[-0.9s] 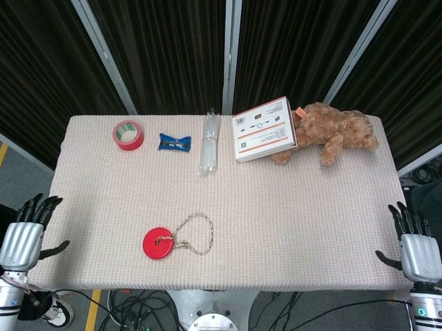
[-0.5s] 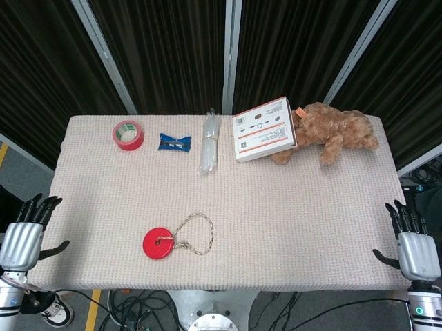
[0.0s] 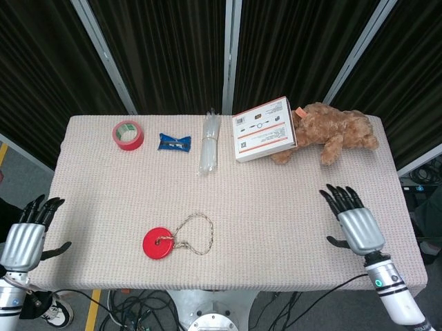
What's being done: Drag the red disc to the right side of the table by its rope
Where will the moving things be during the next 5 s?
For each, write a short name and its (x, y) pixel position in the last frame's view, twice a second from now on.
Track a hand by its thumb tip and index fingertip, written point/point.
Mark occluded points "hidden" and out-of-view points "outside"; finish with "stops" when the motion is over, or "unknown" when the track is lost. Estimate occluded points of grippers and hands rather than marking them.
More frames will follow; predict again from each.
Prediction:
red disc with rope: (158, 243) (158, 243) (158, 243) (158, 243) (158, 243) (158, 243) (158, 243) (160, 242) (196, 234) (263, 219) (311, 216)
left robot hand: (70, 243)/(64, 200) (65, 244)/(57, 201) (55, 245)/(45, 203) (52, 246)/(41, 203) (50, 246)/(38, 203) (49, 246)/(36, 203) (49, 246)/(36, 203) (52, 246)/(40, 203) (55, 246)/(45, 203) (59, 246)/(50, 203) (62, 246)/(54, 203)
right robot hand: (327, 237)/(320, 190) (244, 243)/(219, 205) (211, 231)/(186, 199) (204, 232)/(180, 203) (200, 231)/(178, 206) (199, 228)/(189, 217) (201, 225)/(197, 221) (222, 219)/(220, 216) (269, 212)/(267, 208) (342, 210)/(341, 205) (393, 210)/(394, 205)

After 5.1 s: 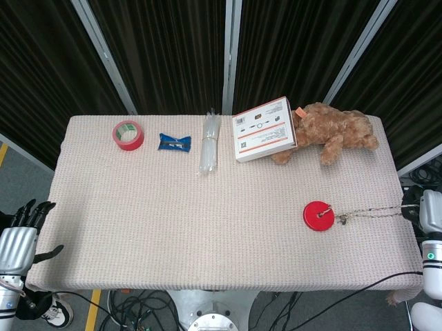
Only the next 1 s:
right robot hand: (403, 210)/(403, 205) (336, 193)/(336, 186) (320, 226)/(312, 181)

